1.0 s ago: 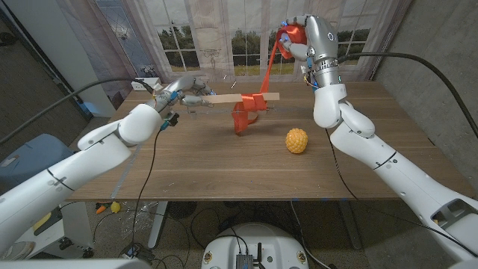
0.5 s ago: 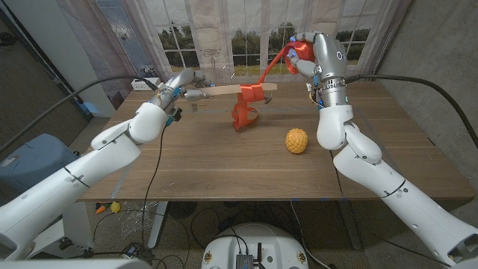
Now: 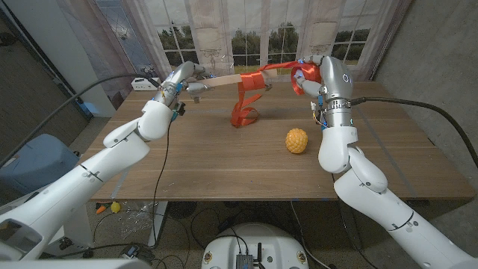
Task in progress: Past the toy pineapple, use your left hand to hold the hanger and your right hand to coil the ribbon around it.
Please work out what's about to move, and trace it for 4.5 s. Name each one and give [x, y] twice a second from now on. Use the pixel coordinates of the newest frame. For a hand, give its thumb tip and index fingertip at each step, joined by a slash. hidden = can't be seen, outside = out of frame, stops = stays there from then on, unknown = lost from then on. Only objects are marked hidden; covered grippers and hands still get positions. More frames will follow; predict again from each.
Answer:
wooden clip hanger: [233, 82] [234, 87] [235, 92] [238, 102] [238, 115] [236, 126] [235, 131] [233, 135] [231, 139] [229, 141]
red satin ribbon: [265, 87] [264, 94] [262, 101] [261, 110] [260, 119] [257, 126] [257, 128] stops
left robot hand: [206, 87]/[211, 76] [208, 91]/[213, 81] [209, 95]/[215, 86] [214, 104]/[219, 96] [216, 117]/[221, 109] [215, 125]/[219, 118] [214, 125]/[217, 118] [214, 118]/[214, 109] [214, 112]/[211, 100] [214, 108]/[209, 95]
right robot hand: [297, 77]/[300, 61] [292, 91]/[294, 76] [287, 106]/[289, 91] [281, 118]/[283, 104] [275, 131]/[279, 114] [271, 136]/[274, 121] [269, 134]/[272, 121] [266, 124]/[270, 114] [263, 114]/[267, 106] [261, 108]/[265, 102]

